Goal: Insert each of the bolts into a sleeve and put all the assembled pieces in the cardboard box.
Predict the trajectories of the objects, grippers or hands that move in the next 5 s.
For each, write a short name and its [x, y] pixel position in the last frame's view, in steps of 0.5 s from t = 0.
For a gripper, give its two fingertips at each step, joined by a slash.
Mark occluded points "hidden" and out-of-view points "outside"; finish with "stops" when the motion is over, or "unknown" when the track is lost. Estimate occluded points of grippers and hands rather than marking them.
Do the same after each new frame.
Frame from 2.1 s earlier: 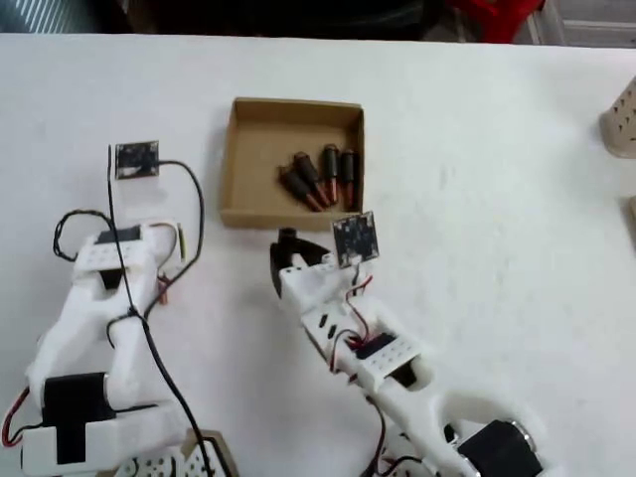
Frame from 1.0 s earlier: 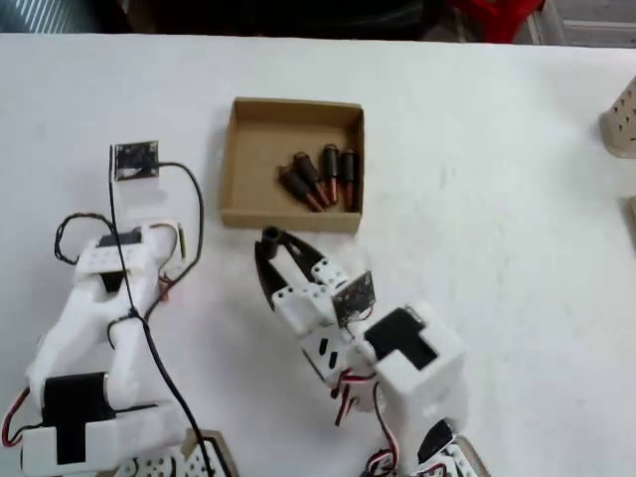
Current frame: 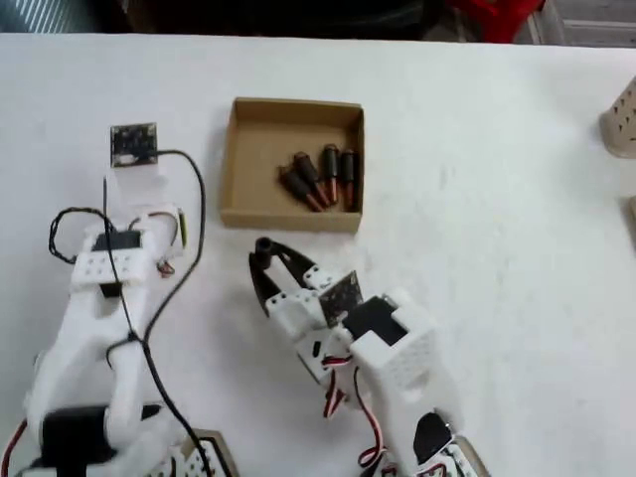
copper-coloured bolt: hidden hidden [207, 167] [216, 178] [229, 189] [240, 208] [253, 209] [256, 205] [257, 207] [257, 211] [258, 212]
left gripper: [138, 225]/[154, 227] [174, 179]/[191, 182] [199, 162]/[215, 164] [211, 174]/[228, 176] [222, 184]/[240, 185] [233, 204]/[252, 204] [246, 207]/[265, 208] [248, 202]/[267, 204] [248, 204]/[268, 206] [249, 209]/[268, 211] [250, 210]/[269, 212]

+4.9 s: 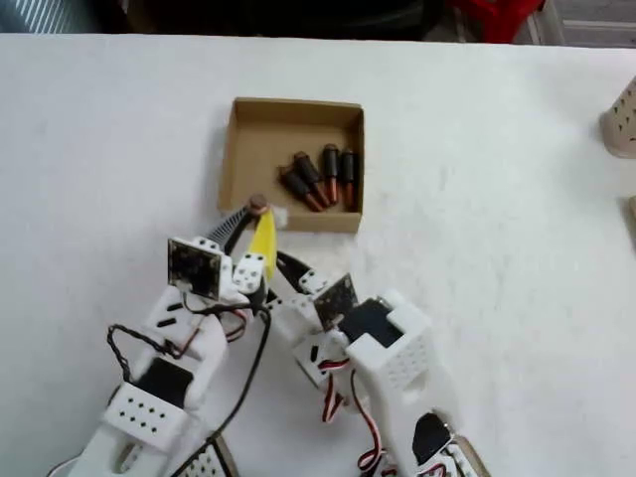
black sleeve: [261, 257] [262, 261] [262, 262] [263, 263] [264, 264] [266, 265] [267, 266] [269, 266] [278, 256] [302, 230] [313, 205]
copper-coloured bolt: [257, 212] [259, 215] [260, 222] [261, 236] [262, 251] [265, 257] [268, 263] [270, 263] [279, 253] [303, 228] [314, 205]
left gripper: [249, 210]/[268, 212] [251, 213]/[270, 215] [252, 220]/[270, 222] [253, 234]/[270, 237] [241, 241]/[270, 245] [211, 230]/[270, 236] [181, 220]/[270, 227] [131, 255]/[172, 255] [122, 282]/[139, 281] [138, 302]/[150, 303] [145, 311]/[157, 313]
right gripper: [250, 259]/[271, 250] [251, 263]/[272, 254] [251, 264]/[272, 256] [252, 265]/[273, 257] [253, 266]/[274, 257] [254, 266]/[276, 257] [255, 266]/[277, 256] [257, 266]/[279, 257] [266, 254]/[290, 246] [288, 229]/[314, 224] [300, 207]/[326, 202]

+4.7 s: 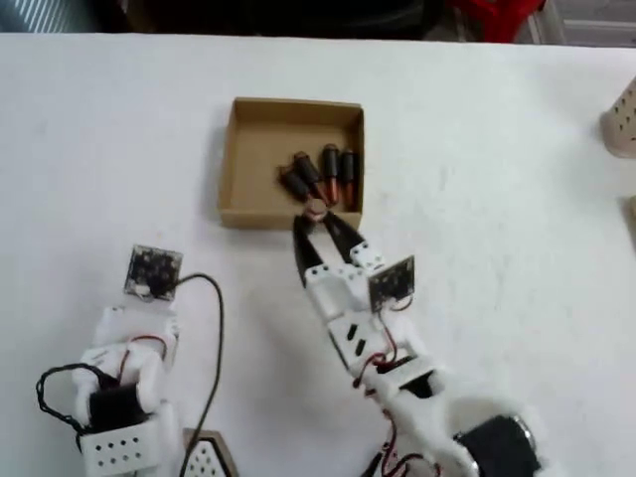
black sleeve: [313, 218] [313, 197] [314, 177] [316, 162] [326, 165] [324, 161] [321, 157] [321, 154] stops
copper-coloured bolt: [314, 216] [315, 198] [315, 180] [318, 167] [330, 175] [328, 171] [326, 167] stops
assembled bolt and sleeve: [300, 189] [300, 189] [300, 189] [300, 189] [300, 189] [294, 192] [288, 196] stops
assembled bolt and sleeve: [311, 178] [311, 178] [311, 178] [311, 178] [311, 178] [306, 182] [302, 186] stops
assembled bolt and sleeve: [331, 173] hidden hidden hidden [331, 175] [325, 176] [319, 178] [315, 179] stops
right gripper: [299, 218]/[326, 214] [301, 200]/[325, 194] [303, 181]/[325, 175] [306, 168]/[326, 161] [317, 173]/[336, 167] [318, 168]/[341, 163] [319, 164]/[347, 159] [338, 166]/[367, 161] [383, 177]/[408, 175] [413, 214]/[434, 213] [419, 288]/[435, 287]

